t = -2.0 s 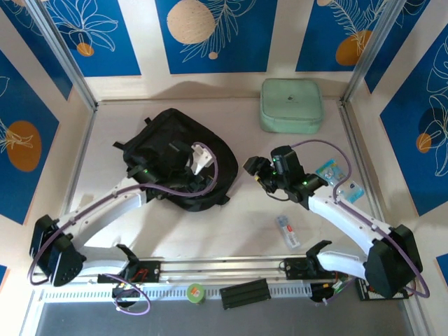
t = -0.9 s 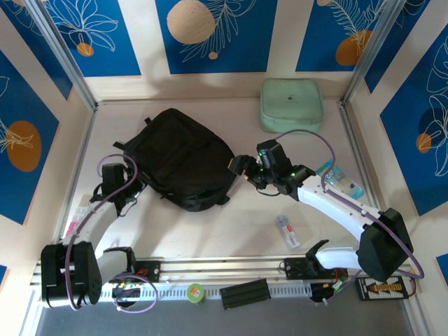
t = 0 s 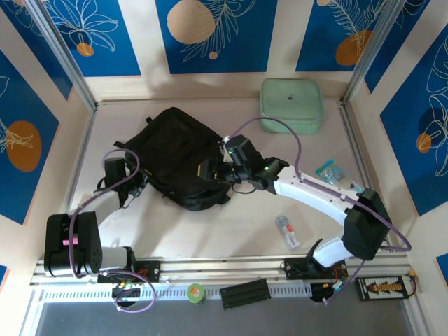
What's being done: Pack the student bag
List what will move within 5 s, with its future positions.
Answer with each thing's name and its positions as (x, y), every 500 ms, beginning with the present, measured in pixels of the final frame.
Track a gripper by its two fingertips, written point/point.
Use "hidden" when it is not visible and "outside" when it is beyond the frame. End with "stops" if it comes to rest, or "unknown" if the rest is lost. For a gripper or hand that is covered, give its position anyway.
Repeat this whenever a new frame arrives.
black backpack: (181, 159) (186, 159) (195, 156) (199, 152) stops
robot's left gripper: (149, 176)/(149, 176) (155, 168)/(155, 168) (171, 173)/(171, 173) (180, 171)/(180, 171) stops
robot's right gripper: (202, 172)/(215, 174) (181, 187)/(193, 185) (198, 183)/(210, 182) (203, 182)/(216, 181) (205, 183)/(220, 185) (210, 186)/(218, 187) (214, 187)/(222, 187) (213, 185)/(220, 184) (218, 184)/(219, 184) (233, 184)/(234, 184) (213, 191)/(223, 189)

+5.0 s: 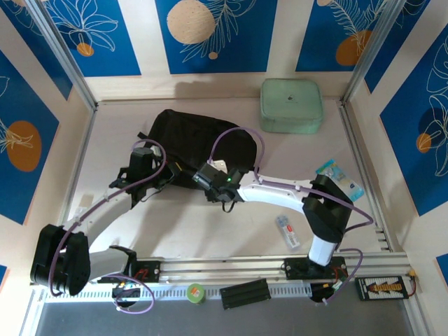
black backpack: (199, 150) (199, 150) (199, 152) (197, 148) (184, 149) (183, 150) (183, 150) (183, 150) (184, 150) (190, 146) (216, 146)
robot's left gripper: (179, 169)/(179, 169) (179, 169)/(179, 169) (176, 171)/(176, 171) (166, 166)/(170, 163) (147, 181)/(156, 170) (163, 187)/(168, 175) (170, 190)/(176, 176) (173, 184)/(175, 179) (173, 182)/(174, 180) (180, 178)/(183, 174) (173, 167)/(180, 160)
robot's right gripper: (213, 191)/(223, 189) (217, 185)/(218, 185) (247, 186)/(247, 186) (227, 187)/(227, 187) (181, 189)/(182, 189) (177, 190)/(177, 190) (180, 193)/(181, 193) (194, 195)/(194, 195) (212, 192)/(213, 192) (229, 191)/(230, 191) (205, 196)/(205, 196)

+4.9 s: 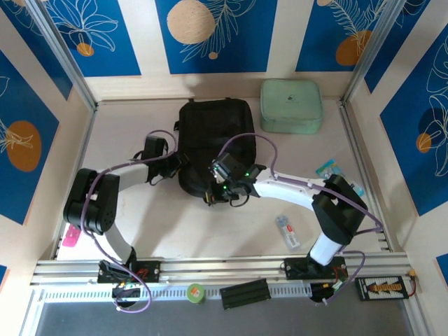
black backpack: (216, 146) (216, 147) (215, 147) (215, 147) (216, 147) (213, 144) (201, 144) (200, 147) (197, 150) (196, 155) (201, 163)
robot's left gripper: (180, 168)/(186, 161) (162, 173)/(170, 163) (178, 186)/(186, 174) (185, 180)/(187, 177) (184, 178)/(185, 177) (170, 172)/(175, 166) (160, 178)/(168, 166) (163, 181)/(166, 177) (161, 186)/(162, 184) (164, 191)/(165, 189) (163, 203)/(175, 195)
robot's right gripper: (211, 198)/(211, 198) (190, 191)/(191, 191) (195, 195)/(195, 195) (200, 194)/(201, 194) (231, 192)/(231, 192) (226, 179)/(226, 179) (189, 179)/(189, 179) (190, 188)/(191, 188) (217, 179)/(217, 179) (225, 174)/(226, 174) (244, 182)/(245, 182)

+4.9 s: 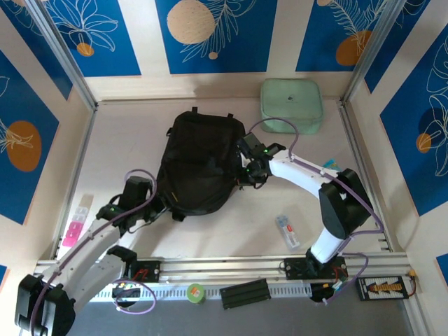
black backpack: (200, 163) (202, 165) (205, 167) (206, 170) (205, 176) stops
robot's left gripper: (164, 208)/(174, 201) (175, 174)/(194, 170) (193, 161)/(210, 157) (193, 182)/(210, 177) (199, 159)/(215, 156) (207, 165)/(220, 162) (217, 164)/(224, 163) (219, 162)/(223, 162) (219, 162)/(219, 162) (201, 159)/(202, 159) (165, 163)/(166, 163)
robot's right gripper: (242, 182)/(242, 182) (244, 164)/(257, 167) (233, 167)/(246, 172) (236, 174)/(246, 178) (238, 168)/(249, 172) (238, 166)/(249, 170) (238, 166)/(248, 170) (237, 168)/(248, 172) (238, 171)/(246, 174) (241, 172)/(243, 172) (242, 170)/(244, 170)

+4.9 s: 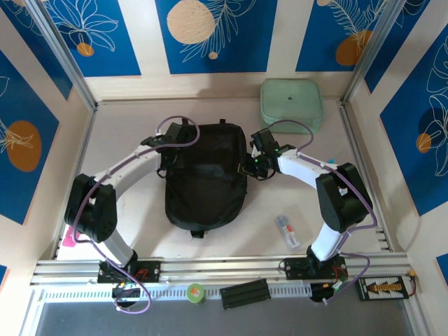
black backpack: (206, 176) (205, 168) (204, 164) (204, 164) (204, 164) (204, 164) (206, 164) (209, 164) (212, 164) stops
small clear case with red label: (288, 232) (288, 232) (288, 232) (288, 232) (284, 233) (279, 223) (277, 207) (278, 205) (279, 201) (275, 191) (254, 180)
robot's left gripper: (167, 162)/(167, 162) (157, 162)/(166, 161) (150, 167)/(170, 163) (149, 168)/(172, 163) (150, 169)/(173, 164) (151, 169)/(174, 164) (160, 176)/(181, 172) (182, 197)/(197, 194) (198, 202)/(216, 201) (169, 154)/(191, 152) (174, 153)/(182, 150)
robot's right gripper: (243, 170)/(244, 171) (240, 162)/(242, 163) (238, 146)/(254, 147) (272, 215)/(295, 217) (273, 221)/(292, 224) (275, 209)/(286, 212) (268, 201)/(287, 205) (272, 213)/(287, 216) (273, 212)/(283, 214) (266, 193)/(275, 196) (251, 188)/(260, 190)

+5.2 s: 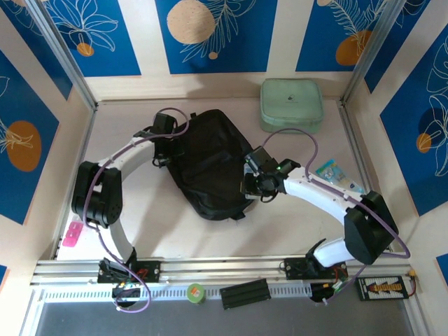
black backpack: (214, 165) (214, 176) (215, 177) (215, 177) (214, 176) (213, 175) stops
small clear case with red label: (250, 181) (215, 169) (215, 178) (219, 186) (223, 186) (223, 184) (228, 186) (230, 186) stops
robot's left gripper: (177, 153)/(178, 153) (174, 168)/(175, 168) (174, 169)/(175, 169) (168, 162)/(180, 159) (188, 157)/(201, 165) (196, 160)/(201, 164) (196, 160)/(197, 161) (196, 163)/(204, 167) (200, 168)/(214, 179) (202, 169)/(204, 170) (199, 163)/(199, 163)
robot's right gripper: (247, 189)/(256, 189) (214, 177)/(223, 176) (215, 186)/(223, 184) (220, 194)/(228, 193) (221, 195)/(230, 194) (221, 193)/(229, 193) (225, 193)/(233, 194) (228, 194)/(237, 195) stops

